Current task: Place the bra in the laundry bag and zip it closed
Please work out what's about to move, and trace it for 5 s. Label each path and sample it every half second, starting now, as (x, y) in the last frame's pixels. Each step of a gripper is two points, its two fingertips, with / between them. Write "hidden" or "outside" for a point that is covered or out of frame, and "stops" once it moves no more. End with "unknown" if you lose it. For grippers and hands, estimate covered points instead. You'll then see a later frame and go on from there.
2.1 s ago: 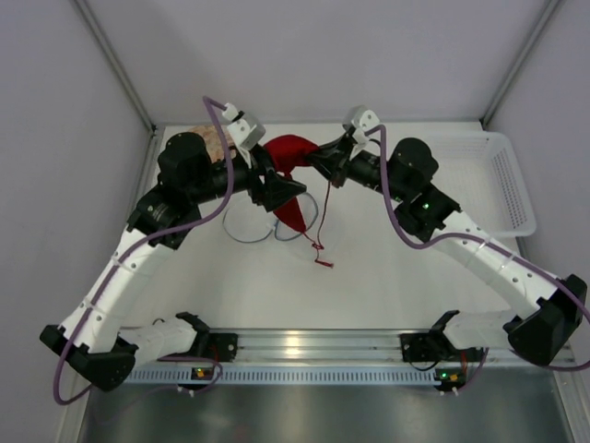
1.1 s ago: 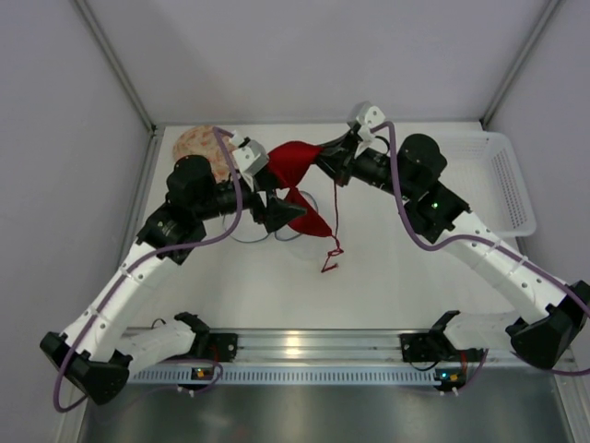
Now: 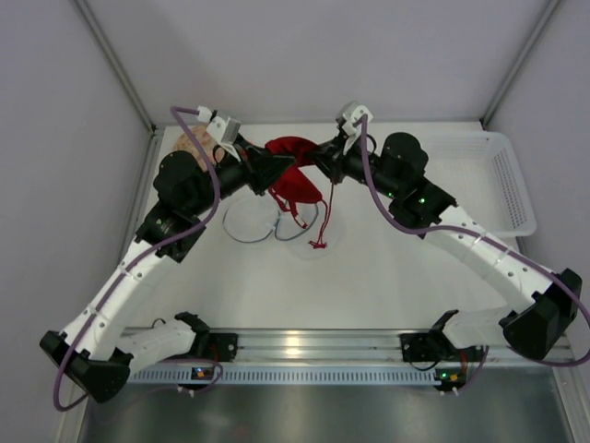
red bra: (293, 175) (290, 173) (274, 167) (248, 147) (235, 149) (231, 148) (252, 160) (268, 181) (273, 188) (269, 185) (266, 181)
robot's left gripper: (292, 154)/(293, 155) (285, 148)/(287, 149) (269, 141)/(272, 142) (240, 118)/(243, 118) (225, 121)/(228, 122) (224, 120)/(227, 121) (250, 136)/(252, 137) (267, 156)/(269, 156) (273, 178)/(275, 178) (265, 167)/(267, 167) (262, 160)/(264, 160)
robot's right gripper: (304, 152)/(304, 152) (305, 167)/(307, 164) (325, 168)/(351, 150) (314, 183)/(339, 176) (306, 201)/(318, 197) (310, 197)/(310, 197) (308, 196)/(308, 196) (310, 198)/(310, 198) (311, 192)/(311, 192) (312, 194)/(327, 192) (322, 190)/(346, 187)

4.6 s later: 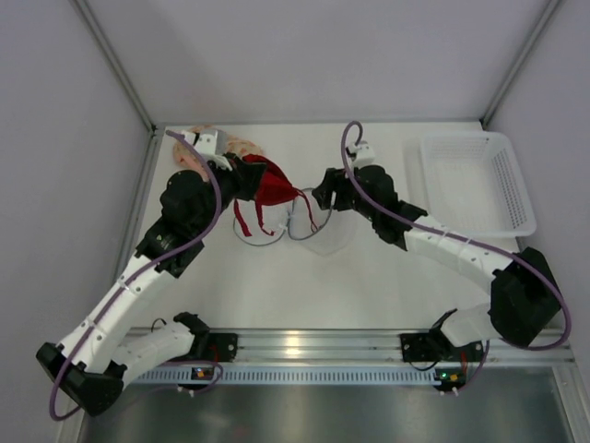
red bra: (267, 185) (266, 179) (252, 173) (251, 174) (268, 196) (278, 210) (290, 219) (302, 225) (302, 225) (299, 222) (298, 222)
white mesh laundry bag: (293, 221) (293, 221) (283, 221) (275, 225) (275, 229) (276, 230) (286, 230) (296, 231) stops
robot's left gripper: (263, 163)/(265, 163) (260, 159)/(262, 159) (245, 151)/(248, 151) (231, 150)/(233, 150) (263, 177)/(265, 177) (272, 191)/(274, 191) (285, 205)/(287, 206) (320, 217)/(322, 217) (289, 198)/(319, 207) (218, 219)/(247, 205) (229, 250)/(250, 235)
robot's right gripper: (314, 191)/(333, 188) (320, 194)/(344, 191) (316, 203)/(316, 203) (299, 201)/(299, 201) (304, 207)/(304, 207) (304, 204)/(304, 204) (303, 200)/(303, 200) (308, 196)/(308, 196) stops

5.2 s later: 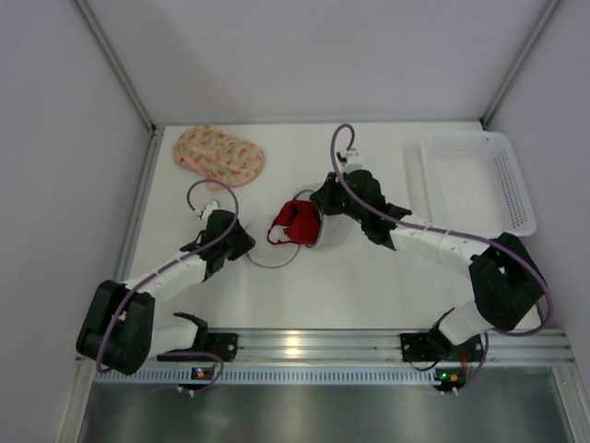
red bra: (298, 222) (294, 214) (290, 206) (288, 205) (280, 211) (281, 211) hidden hidden hidden hidden hidden
white mesh laundry bag: (298, 231) (288, 218) (278, 206) (274, 203) (275, 210) (279, 212) (282, 214) stops
robot's left gripper: (246, 246)/(253, 241) (235, 190)/(235, 190) (220, 180)/(220, 180) (229, 187)/(229, 187) (242, 181)/(242, 181) (255, 179)/(255, 179) (259, 178)/(259, 178) (272, 178)/(274, 180) (276, 169)/(308, 191) (215, 205)/(246, 197) (228, 211)/(249, 202)
robot's right gripper: (311, 196)/(311, 196) (311, 196)/(311, 196) (316, 198)/(316, 198) (308, 197)/(308, 197) (298, 208)/(299, 208) (300, 209)/(306, 209) (320, 185)/(330, 186) (348, 181)/(359, 183) (355, 178)/(368, 180) (309, 173)/(324, 165) (298, 172)/(312, 162)

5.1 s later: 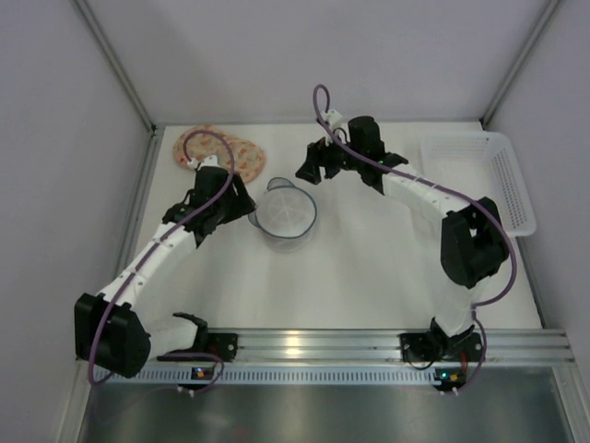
red bra: hidden hidden hidden hidden (316, 220) (316, 229) (318, 233) (319, 237) (318, 239) stops
white mesh laundry bag: (285, 215) (285, 215) (286, 215) (303, 216) (318, 220) (319, 232) (321, 237) (322, 241) (317, 243) (313, 245) (308, 247)
robot's left gripper: (233, 212)/(253, 203) (237, 219)/(254, 212) (252, 211)/(252, 211) (275, 211)/(275, 211) (293, 203)/(293, 203) (301, 212)/(301, 212) (304, 218)/(304, 218) (305, 222)/(305, 222) (305, 222)/(305, 222) (304, 222)/(304, 222) (304, 215)/(304, 215)
robot's right gripper: (295, 174)/(309, 163) (294, 175)/(308, 164) (294, 176)/(309, 165) (312, 195)/(326, 190) (338, 186)/(355, 182) (341, 193)/(354, 186) (328, 196)/(338, 186) (323, 206)/(330, 195) (312, 212)/(318, 200) (314, 215)/(319, 204) (316, 213)/(325, 202)

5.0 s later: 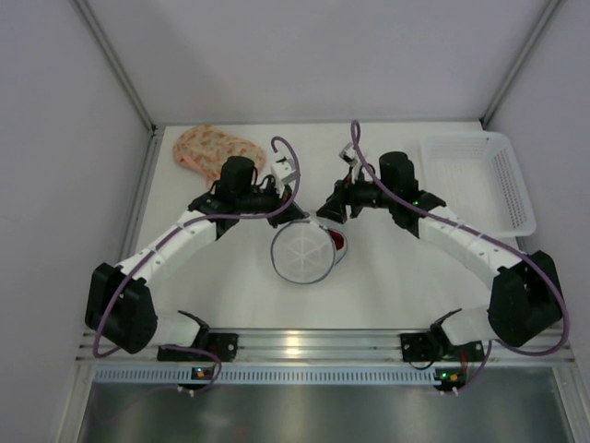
white mesh laundry bag: (308, 247) (311, 248) (311, 248) (311, 248) (309, 247) (309, 247) (308, 244) (307, 240) (306, 236) stops
robot's right gripper: (316, 213)/(325, 202) (322, 230)/(331, 224) (322, 220)/(325, 217) (323, 223)/(332, 218) (317, 223)/(322, 220) (319, 224)/(323, 221) (323, 222)/(323, 222) (328, 213)/(328, 213) (326, 220)/(328, 218) (323, 216)/(323, 216) (326, 214)/(326, 214)

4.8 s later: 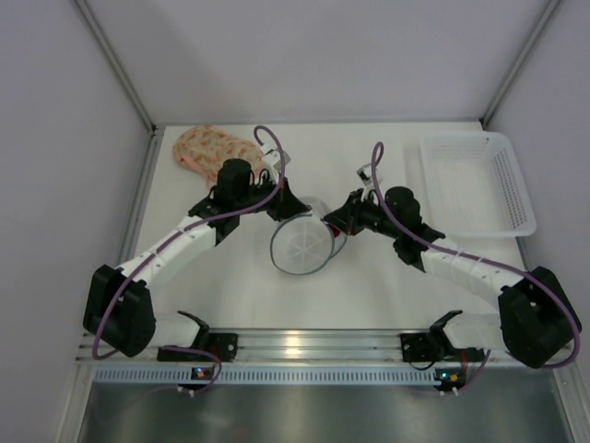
white mesh laundry bag: (307, 236) (311, 233) (318, 227) (312, 226) (319, 231) (317, 218) (325, 215) (354, 214) (363, 209) (340, 211) (351, 209)
robot's left gripper: (307, 207)/(307, 207) (299, 205)/(299, 205) (269, 212)/(288, 214) (290, 195)/(313, 211) (306, 175)/(320, 206) (317, 203)/(317, 203) (299, 210)/(299, 210) (297, 176)/(319, 196) (325, 190)/(342, 209) (332, 186)/(353, 203) (329, 182)/(354, 193)
robot's right gripper: (324, 217)/(324, 217) (331, 204)/(331, 204) (333, 191)/(333, 191) (328, 192)/(328, 192) (323, 196)/(323, 196) (324, 195)/(324, 195) (342, 182)/(342, 182) (345, 182)/(345, 182) (345, 182)/(345, 182) (346, 181)/(346, 181) (351, 181)/(351, 181)

